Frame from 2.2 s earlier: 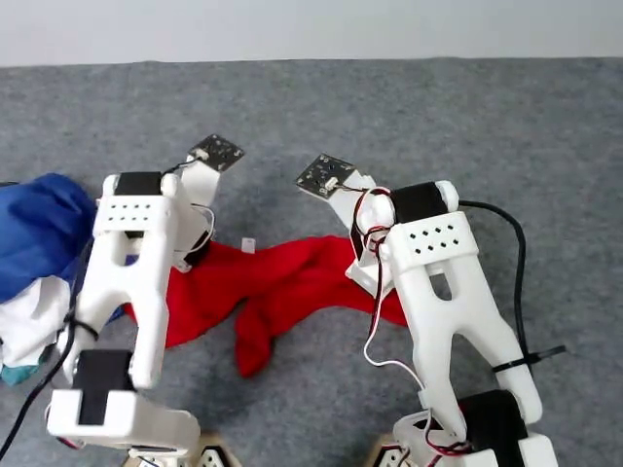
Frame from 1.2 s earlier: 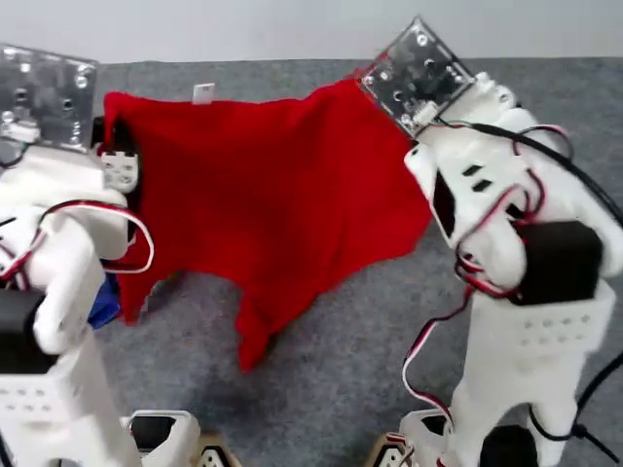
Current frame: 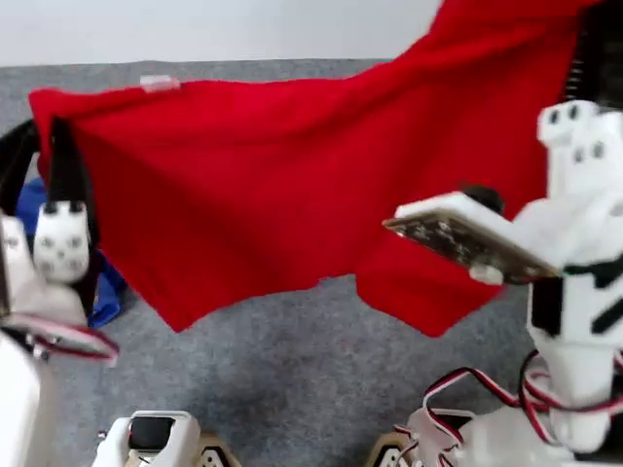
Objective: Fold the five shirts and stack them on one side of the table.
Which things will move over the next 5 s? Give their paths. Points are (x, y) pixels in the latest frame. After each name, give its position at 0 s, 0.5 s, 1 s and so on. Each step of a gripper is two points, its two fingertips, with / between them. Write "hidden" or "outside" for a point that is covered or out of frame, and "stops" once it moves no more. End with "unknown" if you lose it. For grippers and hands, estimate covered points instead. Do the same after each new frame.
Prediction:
red t-shirt: (326, 175) (325, 197) (324, 220) (323, 237) (322, 238) (320, 238) (319, 247) (317, 268) (314, 284) stops
left gripper: (57, 117)/(43, 119) (93, 128)/(80, 129) (128, 139)/(118, 139) (157, 149)/(150, 148) (166, 153)/(159, 152) (174, 158)/(169, 157) (175, 182)/(170, 181) (164, 231)/(160, 228) (156, 256)/(152, 252) (163, 276)/(153, 271) (180, 273)/(150, 265)
right gripper: (590, 8)/(604, 2) (542, 42)/(553, 36) (494, 75)/(503, 71) (452, 102)/(458, 98) (432, 102)/(438, 98) (413, 101)/(418, 97) (404, 120)/(408, 116) (410, 172)/(413, 168) (410, 239)/(413, 234) (413, 297)/(416, 289) (412, 298)/(420, 279)

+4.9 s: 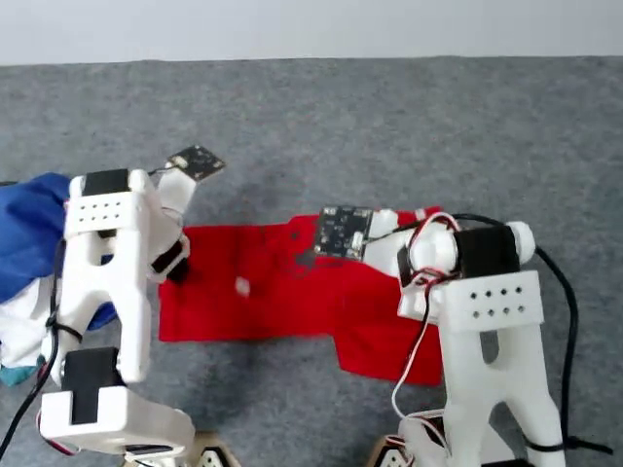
left gripper: (178, 281)/(152, 271) (187, 240)/(142, 238) (187, 229)/(160, 228) (188, 231)/(171, 228) (173, 217)/(156, 215) (161, 223)/(143, 221) (156, 299)/(134, 290) (193, 334)/(160, 319) (190, 337)/(156, 320) (253, 305)/(224, 288) (316, 285)/(293, 266)
right gripper: (413, 304)/(419, 286) (409, 274)/(425, 253) (381, 238)/(398, 226) (384, 232)/(400, 223) (394, 227)/(410, 218) (400, 227)/(416, 217) (414, 274)/(430, 264) (445, 299)/(460, 288) (458, 311)/(474, 302) (506, 352)/(524, 348) (543, 386)/(563, 386)

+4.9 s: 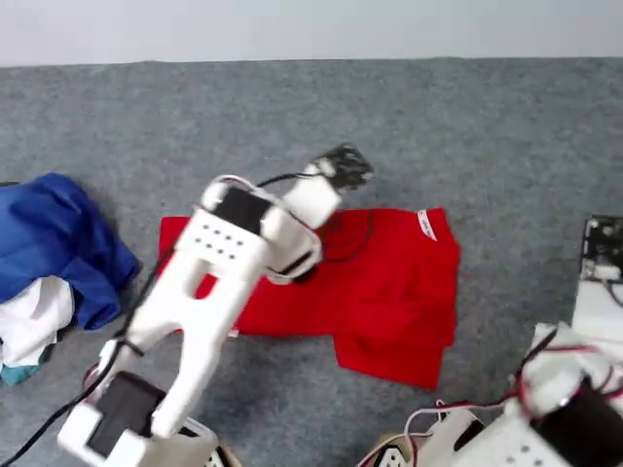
left gripper: (304, 280)/(278, 263) (364, 304)/(350, 279) (404, 320)/(396, 292) (414, 310)/(408, 293) (413, 302)/(409, 291) (411, 317)/(406, 300) (404, 307)/(401, 299) (402, 288)/(398, 279) (390, 286)/(383, 271) (379, 277)/(370, 262) (367, 271)/(358, 256)
right gripper: (545, 384)/(565, 384) (537, 391)/(556, 393) (532, 394)/(552, 397) stops

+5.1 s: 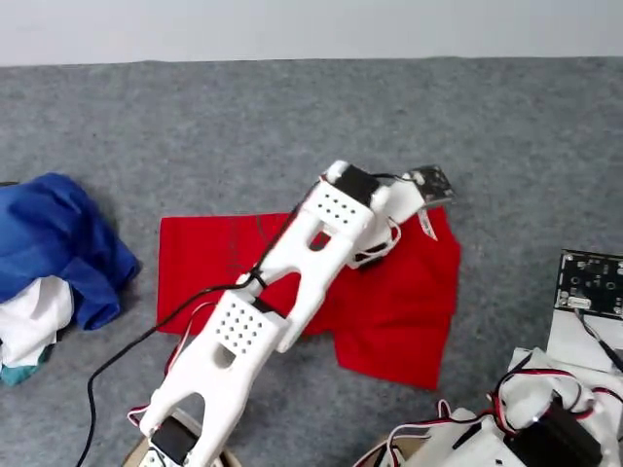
red t-shirt: (314, 282) (314, 282) (314, 282) (314, 282) (314, 282) (314, 281) (312, 279) (309, 275) (307, 272) stops
left gripper: (365, 270)/(356, 255) (369, 295)/(361, 278) (392, 356)/(385, 335) (408, 395)/(406, 371) (407, 390)/(405, 377) (403, 365)/(402, 359) (399, 334)/(397, 329) (380, 287)/(377, 282) (378, 275)/(370, 266) (379, 271)/(362, 256) (375, 268)/(354, 251)
right gripper: (531, 394)/(551, 397) (531, 394)/(551, 397) (531, 394)/(551, 397) (531, 394)/(551, 397) (531, 394)/(551, 397) (531, 394)/(551, 397) (531, 394)/(551, 397) (531, 394)/(551, 397) (531, 394)/(551, 397) (531, 394)/(551, 397) (511, 377)/(529, 378)

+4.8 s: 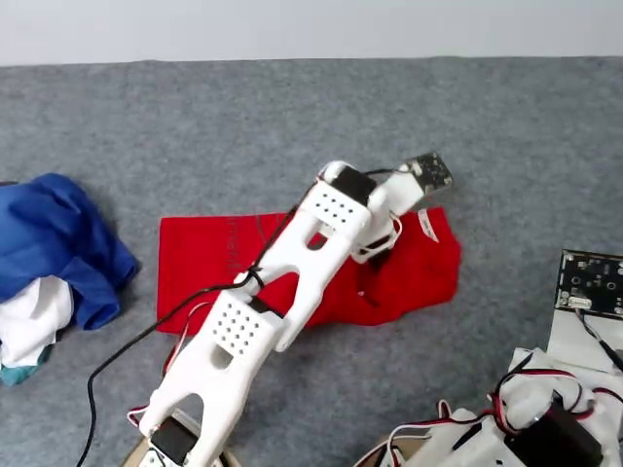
left gripper: (378, 269)/(356, 251) (370, 268)/(350, 250) (362, 267)/(344, 249) (362, 267)/(344, 249) (362, 267)/(344, 249) (362, 267)/(344, 249) (350, 245)/(330, 230) (317, 214)/(294, 202) (228, 167)/(198, 164) (172, 151)/(137, 153) (153, 162)/(118, 164)
right gripper: (531, 394)/(551, 397) (479, 351)/(496, 349) (427, 307)/(441, 301) (421, 306)/(433, 300) (422, 301)/(433, 295) (421, 305)/(430, 301) (421, 306)/(429, 303) (412, 308)/(421, 304) (407, 311)/(416, 307) (392, 299)/(401, 296) (399, 280)/(406, 277)

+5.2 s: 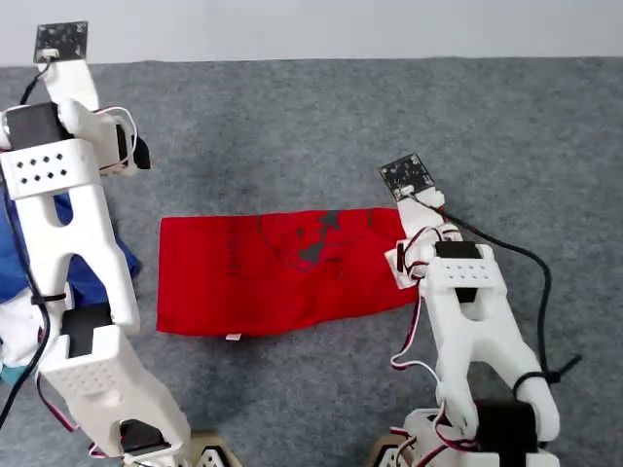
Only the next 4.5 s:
left gripper: (148, 167)/(113, 170) (148, 167)/(113, 170) (148, 167)/(113, 170) (141, 169)/(106, 172) (123, 172)/(88, 178) (123, 172)/(88, 178) (145, 202)/(105, 206) (168, 232)/(123, 234) (185, 269)/(136, 267) (197, 296)/(148, 292)
right gripper: (409, 273)/(417, 270) (415, 268)/(423, 264) (420, 269)/(427, 265) (387, 269)/(395, 265) (349, 284)/(356, 280) (357, 275)/(365, 271) (371, 272)/(379, 268) (384, 269)/(393, 265) (442, 276)/(451, 275) (492, 288)/(502, 289)

